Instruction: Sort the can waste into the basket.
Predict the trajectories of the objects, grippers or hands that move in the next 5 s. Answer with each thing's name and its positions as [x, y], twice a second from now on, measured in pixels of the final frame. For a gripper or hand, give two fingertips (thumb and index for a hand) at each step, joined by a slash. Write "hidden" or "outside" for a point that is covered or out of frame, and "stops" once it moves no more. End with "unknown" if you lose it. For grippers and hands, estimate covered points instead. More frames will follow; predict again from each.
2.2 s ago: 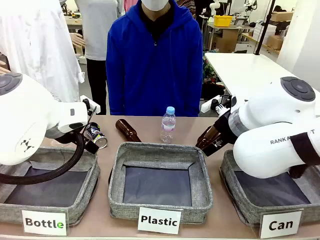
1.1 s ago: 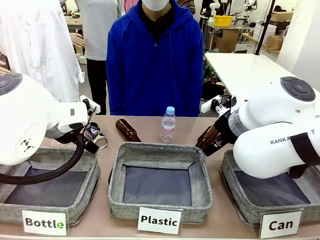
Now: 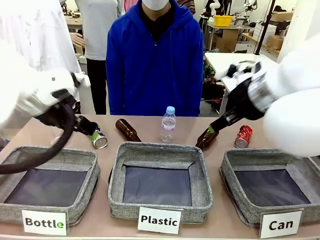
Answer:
brown glass bottle: [129, 131] [129, 131] [129, 131] [129, 131] [129, 131] [129, 131] [129, 131] [129, 129] [106, 133] [77, 161] [66, 184]
hand on the left: outside outside outside outside outside [131, 117]/[126, 120] [135, 125]/[129, 129] [134, 123]/[128, 130] [112, 126]/[101, 137] [88, 153]/[67, 165] [79, 171]/[56, 182]
robot's left gripper: [95, 137]/[74, 131] [26, 107]/[20, 108] outside outside outside outside outside outside outside outside outside
robot's right gripper: [231, 119]/[211, 129] [277, 127]/[255, 124] outside/[318, 113] outside outside [299, 134]/[277, 116] [280, 133]/[253, 122] [281, 135]/[252, 127] [272, 131]/[247, 127] [270, 129]/[246, 125] [265, 132]/[242, 126]

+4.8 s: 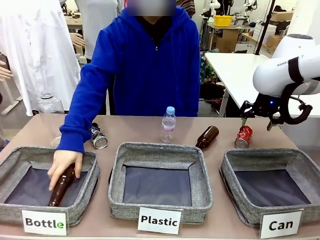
brown glass bottle: [62, 185] [70, 182] stops
brown glass bottle: [206, 139] [206, 139] [206, 139] [206, 139] [206, 139] [206, 139] [206, 139] [206, 139] [206, 139] [205, 124] [185, 93]
crushed red can: [243, 137] [243, 137] [243, 137] [243, 137] [243, 137] [246, 137] [249, 136] [261, 131] [277, 144] [297, 156] [292, 169]
hand on the left: [78, 177]/[51, 190] [90, 152]/[74, 161] [130, 101]/[126, 106] outside outside outside outside outside outside outside [147, 97]/[147, 105]
hand on the right: outside outside outside outside outside outside outside [185, 106]/[186, 112] [202, 125]/[206, 128] [200, 119]/[211, 128] [183, 90]/[187, 100]
robot's right gripper: [267, 130]/[243, 125] [264, 132]/[241, 125] [259, 134]/[238, 126] [256, 142]/[235, 134] [247, 142]/[242, 140] [245, 143]/[244, 142] [248, 142]/[243, 141] [258, 131]/[252, 130] [279, 153]/[274, 155] [297, 162]/[299, 167] [291, 152]/[302, 167]

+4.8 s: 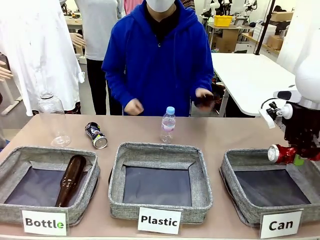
brown glass bottle: [204, 101] [158, 80] [112, 99] [74, 139] [49, 183] [51, 182] stops
crushed red can: [297, 154] [286, 192] [286, 195] stops
hand on the left: [142, 109]/[139, 113] [154, 80]/[158, 93] [118, 97]/[107, 108] [85, 134]/[67, 141] [71, 164]/[53, 169] [118, 122]/[111, 126] [154, 88]/[156, 93] [150, 88]/[154, 94] [147, 92]/[150, 98] [117, 101]/[113, 102] [66, 108]/[52, 110]
hand on the right: [197, 96]/[206, 107] [162, 80]/[158, 91] [161, 91]/[158, 100] [162, 95]/[161, 105] [163, 96]/[163, 107] [158, 98]/[156, 110] [154, 100]/[149, 112] [150, 100]/[145, 113] [151, 102]/[147, 113] [157, 103]/[155, 113] [160, 104]/[158, 115]
robot's left gripper: outside outside outside outside outside outside outside outside outside outside [72, 102]/[46, 111]
robot's right gripper: [292, 155]/[300, 166] [290, 153]/[300, 167] [287, 156]/[295, 169] [292, 148]/[288, 135] [292, 140]/[288, 117] [291, 143]/[287, 122] stops

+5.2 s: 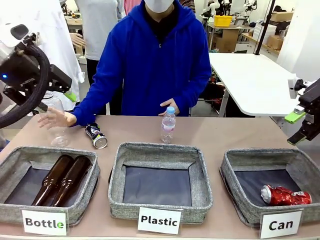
large clear plastic bottle: [54, 119] [66, 107] [130, 132] [160, 175] [159, 179] [159, 185] [160, 191] [160, 193] stops
hand on the left: [54, 111]/[39, 119] [62, 99]/[51, 106] [133, 130]/[121, 140] [162, 185]/[151, 189] [153, 142]/[147, 146] [139, 98]/[138, 103] outside outside outside outside outside
hand on the right: [161, 105]/[158, 115] [161, 105]/[160, 115] [163, 105]/[162, 115] [166, 104]/[166, 115] [163, 105]/[163, 115] [155, 106]/[155, 116] [150, 105]/[149, 113] [153, 103]/[152, 109] [160, 107]/[161, 115] [168, 117]/[175, 130] [167, 121]/[174, 131]
robot's left gripper: [75, 100]/[49, 109] outside outside [29, 85]/[12, 106] [79, 96]/[60, 113] outside outside [53, 94]/[30, 109] [94, 110]/[68, 113] [98, 111]/[73, 113] [102, 123]/[79, 124]

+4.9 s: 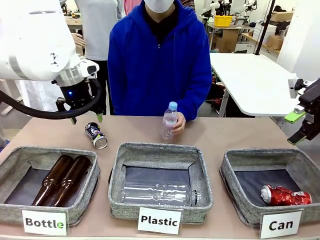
crushed black can: [96, 136] [96, 136] [96, 136] [96, 136] [96, 136] [96, 136] [94, 131] [71, 113] [50, 145] [56, 143] [121, 120]
small water bottle with blue cap: [170, 121] [173, 137] [157, 161] [160, 168] [162, 173] [162, 175] stops
hand on the right: [165, 119]/[173, 127] [177, 131]/[178, 145] [163, 158]/[168, 162] [174, 128]/[177, 132] outside outside outside outside outside outside outside
robot's left gripper: [101, 121]/[77, 123] [101, 126]/[78, 128] [102, 120]/[82, 129] [104, 128]/[84, 136] [102, 136]/[91, 140] [100, 136]/[93, 139] [99, 131]/[90, 134] [82, 111]/[71, 114] [60, 149]/[55, 144] [59, 150]/[54, 146] [130, 127]/[125, 118]
robot's right gripper: [291, 142]/[287, 121] [291, 142]/[287, 121] [291, 142]/[287, 121] [291, 142]/[287, 121] [291, 142]/[287, 121] [291, 142]/[287, 121] [291, 142]/[287, 121] [291, 142]/[287, 121] [291, 142]/[287, 121] [291, 142]/[287, 121] outside/[316, 109]

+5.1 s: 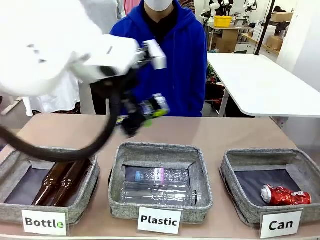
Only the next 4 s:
crushed red can: [286, 196] [286, 196] [286, 196] [286, 196] [286, 186] stops
crushed black can: [142, 113] [247, 131] [275, 151] [281, 158] [263, 178] [258, 186] [258, 189] stops
robot's left gripper: [158, 123]/[153, 112] [276, 145]/[273, 134] [285, 167]/[282, 158] [287, 161]/[282, 146] [287, 160]/[282, 143] [271, 139]/[266, 123] [202, 122]/[195, 110] [123, 108]/[113, 115] [79, 107]/[74, 122]
robot's right gripper: outside outside outside outside outside outside outside/[307, 104] [244, 132]/[234, 108] [238, 115]/[238, 85]

